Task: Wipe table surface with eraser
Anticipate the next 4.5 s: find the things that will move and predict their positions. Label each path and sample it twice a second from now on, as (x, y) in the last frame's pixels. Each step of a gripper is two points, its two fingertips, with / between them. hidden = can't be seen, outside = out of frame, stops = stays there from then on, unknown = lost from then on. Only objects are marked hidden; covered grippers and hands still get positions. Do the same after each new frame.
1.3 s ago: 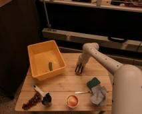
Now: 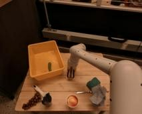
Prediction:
small eraser: (71, 77) (79, 84) (84, 78) (78, 73) (72, 70) (71, 75) (76, 79) (84, 78) (83, 76) (77, 73)
robot's right gripper: (70, 70)/(69, 70) (77, 76)/(77, 76) (84, 71)/(83, 71) (83, 66)/(82, 65) (71, 64)/(70, 64) (68, 68)/(67, 68) (76, 74)/(76, 74) (85, 76)/(84, 75) (85, 66)/(84, 66) (78, 64)/(77, 64)

